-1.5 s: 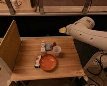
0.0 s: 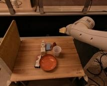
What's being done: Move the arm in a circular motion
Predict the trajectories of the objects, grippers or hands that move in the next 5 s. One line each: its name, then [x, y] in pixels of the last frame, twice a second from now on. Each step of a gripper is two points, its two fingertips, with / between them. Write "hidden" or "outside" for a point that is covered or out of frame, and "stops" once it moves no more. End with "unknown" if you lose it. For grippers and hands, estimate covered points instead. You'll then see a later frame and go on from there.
robot's right gripper: [60, 32]/[72, 31] [60, 32]/[72, 31] [55, 30]/[67, 28] [47, 32]/[57, 30] [39, 34]/[49, 31] [37, 37]/[47, 33] [49, 37]/[59, 32] [58, 29]/[68, 27] [48, 29]/[58, 27] [38, 36]/[48, 32] [47, 37]/[57, 33]

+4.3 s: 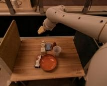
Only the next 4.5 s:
robot's right gripper: [40, 34]/[50, 30] [42, 37]/[52, 33] [56, 34]/[66, 31] [54, 30]/[64, 27] [41, 32]/[51, 29] [37, 36]/[47, 32] [45, 37]/[55, 32] [61, 34]/[72, 30] [58, 29]/[68, 26] [40, 34]/[50, 30]

